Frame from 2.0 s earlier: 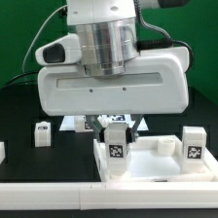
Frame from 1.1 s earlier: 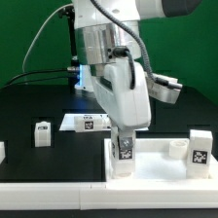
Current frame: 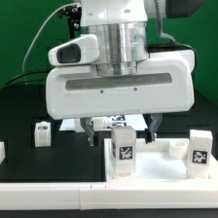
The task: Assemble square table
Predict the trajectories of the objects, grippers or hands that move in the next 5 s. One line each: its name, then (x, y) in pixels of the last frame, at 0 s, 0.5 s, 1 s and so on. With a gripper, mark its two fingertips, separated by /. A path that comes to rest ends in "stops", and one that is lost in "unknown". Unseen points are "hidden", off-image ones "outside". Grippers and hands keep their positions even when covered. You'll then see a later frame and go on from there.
gripper: (100, 145)/(144, 142) (109, 144)/(134, 143) (115, 143)/(131, 146) (120, 142)/(127, 148) (110, 140)/(147, 146) (103, 143)/(147, 141) (109, 145)/(138, 142) (114, 143)/(132, 145) (118, 142)/(124, 148) (112, 141)/(136, 148) (104, 143)/(147, 145)

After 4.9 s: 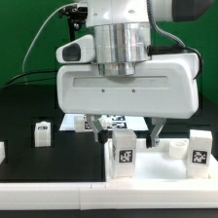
gripper: (106, 143)/(147, 146) (101, 145)/(145, 144) (113, 144)/(132, 145) (115, 142)/(125, 148) (120, 142)/(122, 148) (122, 141)/(121, 148) (120, 138)/(145, 148) (105, 144)/(148, 147) (114, 145)/(137, 148) (116, 145)/(131, 149) (117, 144)/(128, 149)

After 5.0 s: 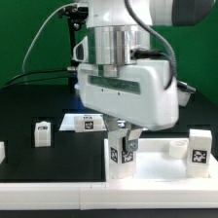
white square tabletop: (160, 167) (160, 167) (160, 166) (159, 166) (159, 166) (159, 166) (159, 166) (159, 166) (159, 166) (159, 166) (156, 165)
gripper: (117, 144)/(128, 149) (126, 143)/(125, 149) (126, 143)/(122, 150) (139, 114)/(134, 124) (142, 113)/(140, 123) (145, 107)/(146, 116) (148, 105)/(152, 114) (148, 107)/(151, 117) (146, 136)/(149, 150) (151, 144)/(153, 152) (151, 147)/(152, 149)

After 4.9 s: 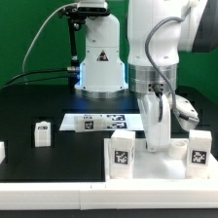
white square tabletop: (160, 167) (139, 161) (125, 158) (127, 157) (130, 152) (117, 147) (111, 145) (122, 148) (130, 148) (136, 151) (146, 158)
white table leg: (122, 156) (111, 155) (127, 152) (159, 149) (169, 137) (161, 126) (152, 116) (154, 116) (157, 114) (162, 116) (166, 123)
white table leg: (199, 155) (184, 149) (171, 134) (167, 121) (147, 113) (118, 107) hidden (94, 114) (97, 113) (101, 116) (107, 123)
gripper: (151, 147)/(152, 149) (128, 141)/(129, 142) (97, 144)/(99, 144) (86, 148)/(89, 149) (79, 150)/(82, 150) (82, 152)/(84, 151) (94, 157)/(95, 155) (120, 163)/(120, 162) (118, 165)/(118, 163) (132, 169)/(131, 167) (144, 175)/(143, 173)

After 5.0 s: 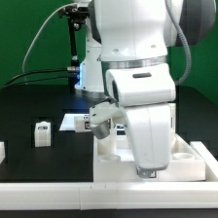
white square tabletop: (146, 158) (154, 162) (159, 165) stops
white table leg: (166, 123) (173, 126) (179, 129) stops
white table leg: (107, 123) (113, 125) (118, 128) stops
gripper: (144, 175)/(143, 173) (155, 179)/(155, 177) (153, 181)/(152, 175) (157, 153)/(167, 139) (127, 145)/(152, 132) (95, 135)/(134, 126) (53, 122)/(96, 122) (50, 124)/(85, 127) (50, 124)/(68, 131) (57, 108)/(69, 116) (58, 109)/(69, 117)

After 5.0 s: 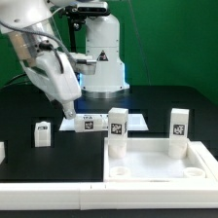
white table leg: (92, 124) (92, 124) (92, 124) (92, 124) (92, 123) (91, 122) (82, 128) (81, 129) (81, 131) stops
gripper: (58, 109)/(69, 117) (68, 113)/(76, 123) (71, 113)/(77, 123) (77, 117)/(83, 127) (78, 120)/(81, 124) (79, 120)/(86, 123) (68, 128)/(77, 129) (69, 129)/(79, 129) (67, 129)/(85, 131) (60, 118)/(84, 118) (65, 118)/(87, 120)

